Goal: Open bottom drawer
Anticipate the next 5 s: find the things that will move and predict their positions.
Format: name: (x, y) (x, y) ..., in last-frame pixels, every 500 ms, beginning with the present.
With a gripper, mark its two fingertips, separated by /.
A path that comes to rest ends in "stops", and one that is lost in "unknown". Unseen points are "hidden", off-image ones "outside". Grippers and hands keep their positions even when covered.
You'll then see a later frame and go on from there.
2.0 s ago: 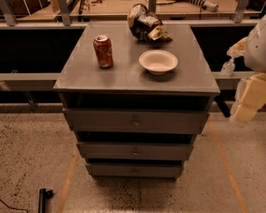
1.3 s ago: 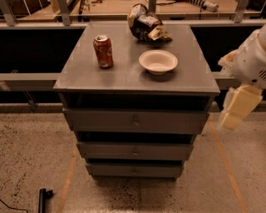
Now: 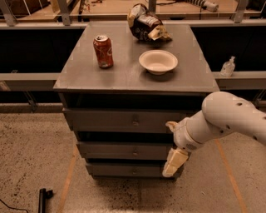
robot gripper: (166, 124)/(166, 176) (170, 134)/(171, 184) (172, 146)/(176, 194) (171, 154)/(178, 200) (171, 157)/(176, 201) (169, 160)/(173, 202) (165, 165)/(169, 203) (163, 165)/(167, 203) (161, 165)/(164, 202) (158, 164)/(162, 201) (155, 162)/(160, 198)

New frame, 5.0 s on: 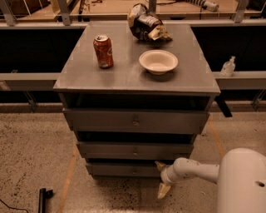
robot gripper: (155, 162)/(160, 198) (156, 162)/(160, 196) (156, 162)/(159, 193) (157, 163)/(159, 188) (156, 164)/(157, 180) (156, 164)/(156, 175) (156, 164)/(156, 175) (156, 164)/(156, 175) (156, 164)/(156, 175) (156, 164)/(156, 177) (156, 164)/(156, 183)

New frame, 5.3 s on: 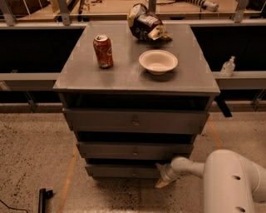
robot gripper: (156, 164)/(157, 187) (158, 164)/(160, 198) (159, 164)/(162, 203) (159, 165)/(162, 204) (159, 164)/(161, 202) (158, 162)/(160, 199) (157, 160)/(160, 196) (157, 160)/(160, 195) (157, 163)/(158, 191) (156, 164)/(156, 182) (156, 167)/(156, 177)

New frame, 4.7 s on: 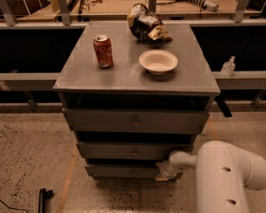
grey bottom drawer: (134, 170) (134, 173) (134, 175) (134, 176) stops
robot gripper: (156, 164)/(156, 179) (156, 169)/(156, 178) (157, 173)/(157, 181) (157, 175)/(157, 182) (157, 177)/(157, 183) (158, 182)/(157, 192) (160, 175)/(158, 200) (160, 172)/(159, 202) (160, 169)/(160, 203) (159, 168)/(160, 202) (158, 172)/(159, 195)

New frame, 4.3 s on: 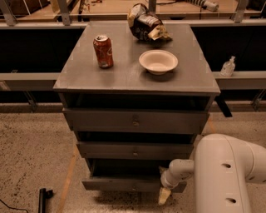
grey bottom drawer: (134, 177) (134, 177) (134, 178) (134, 178) (134, 179) (134, 180) (134, 181) stops
robot gripper: (160, 167)/(160, 204) (159, 171)/(159, 197) (158, 174)/(158, 191) (157, 176)/(157, 187) (157, 178)/(156, 190) (157, 180)/(156, 193) (157, 183)/(155, 199) (157, 183)/(156, 210) (158, 185)/(159, 211) (158, 185)/(155, 211) (158, 185)/(153, 208)

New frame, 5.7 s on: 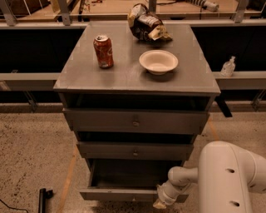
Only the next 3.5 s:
robot gripper: (158, 185)/(154, 206) (158, 185)/(154, 206) (158, 185)/(154, 206) (157, 178)/(156, 205) (157, 172)/(158, 205) (158, 168)/(160, 201) (160, 172)/(161, 192) (163, 176)/(163, 184)

